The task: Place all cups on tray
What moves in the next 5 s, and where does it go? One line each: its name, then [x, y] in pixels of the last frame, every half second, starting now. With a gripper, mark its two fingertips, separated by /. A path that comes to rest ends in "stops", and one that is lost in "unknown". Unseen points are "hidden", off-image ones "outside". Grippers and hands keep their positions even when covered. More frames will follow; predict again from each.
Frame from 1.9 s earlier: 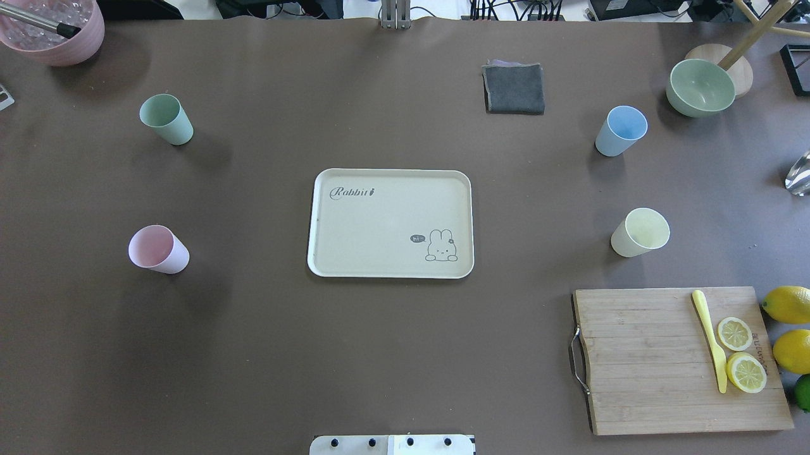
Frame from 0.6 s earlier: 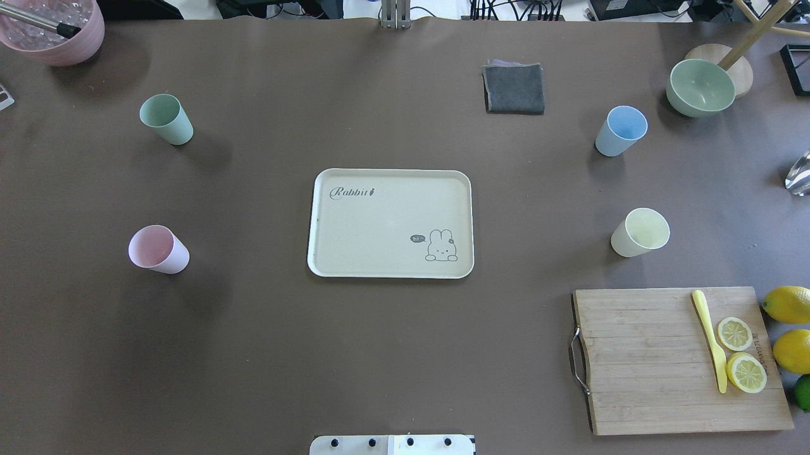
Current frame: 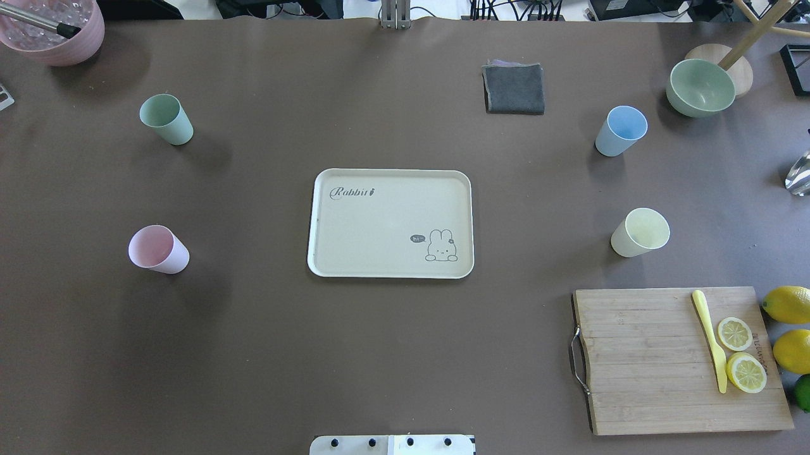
pale yellow cup: [640, 233] [640, 233] [640, 233] [640, 233] [640, 233] [636, 231] [611, 218] [548, 205] [493, 203] [465, 212] [445, 222]
pink cup: [158, 249] [158, 249] [158, 249] [158, 249] [158, 249] [158, 249] [158, 249] [158, 249] [162, 247] [177, 241] [215, 224]
robot's left gripper: outside outside outside outside/[6, 149] outside/[5, 148] outside/[32, 159] [48, 190]/[73, 192] [86, 222]/[119, 226] [116, 245]/[146, 250] [137, 249]/[154, 252] [193, 223]/[194, 224]
robot's right gripper: outside [757, 152]/[803, 144] [684, 180]/[729, 174] [651, 206]/[694, 198] [638, 220]/[680, 212] [645, 228]/[660, 224] [629, 221]/[631, 220] [562, 204]/[563, 204] [506, 205]/[507, 205] [474, 215]/[476, 216] [460, 227]/[462, 227]

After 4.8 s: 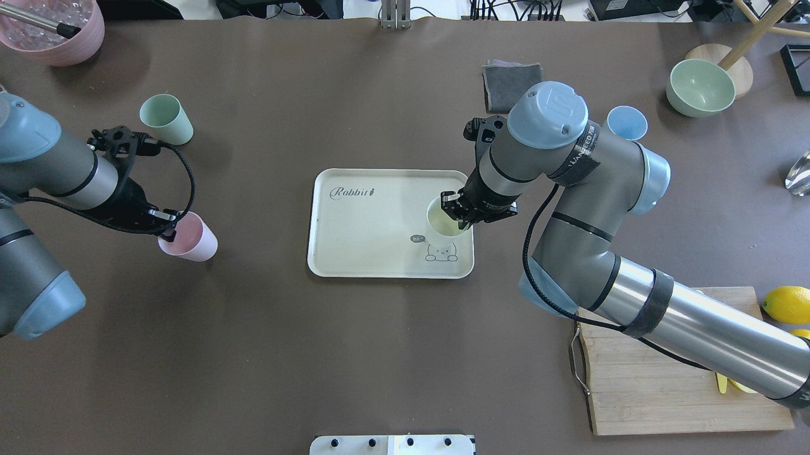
pale yellow cup: [447, 217] [442, 230] stops
pink cup: [187, 236] [269, 202] [325, 215] [335, 220] [344, 224] stops
blue cup: [621, 130] [621, 130] hidden hidden [621, 130] [621, 130] [615, 130] [580, 130] [503, 135] [449, 159] [439, 184]
robot's left gripper: [169, 237]/[171, 237] [248, 201]/[250, 201] [306, 217]/[308, 217] [325, 225]/[327, 225] [324, 222]/[337, 221] [305, 214]/[353, 211] [266, 178]/[314, 175] [167, 139]/[216, 145] [114, 124]/[161, 133] [99, 111]/[145, 117] [110, 107]/[155, 111]
robot's right gripper: [462, 225]/[464, 225] [458, 228]/[461, 228] [461, 199]/[501, 203] [547, 141]/[594, 143] [629, 111]/[675, 110] [637, 122]/[678, 122] [622, 140]/[656, 140] [600, 137]/[604, 137] [513, 141]/[514, 141] [464, 166]/[465, 167] [451, 198]/[452, 198]

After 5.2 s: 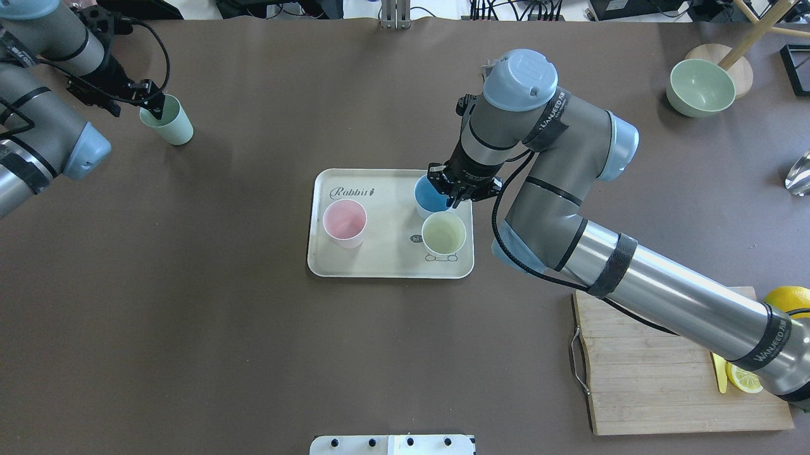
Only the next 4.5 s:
green cup: [166, 119] [181, 117] [240, 112] [319, 153] [345, 168] [346, 173] stops
robot's left gripper: [119, 113]/[160, 116] [157, 123]/[161, 123] [227, 116]/[228, 115] [317, 156]/[318, 156] [334, 180]/[336, 180] [277, 160]/[320, 160] [133, 121]/[185, 130] outside/[28, 118] outside outside
robot's right gripper: [449, 202]/[455, 204] [462, 168]/[497, 178] [519, 149]/[569, 160] [562, 159]/[611, 165] [567, 161]/[616, 166] [580, 155]/[629, 160] [653, 147]/[702, 145] [747, 151]/[795, 144] outside outside

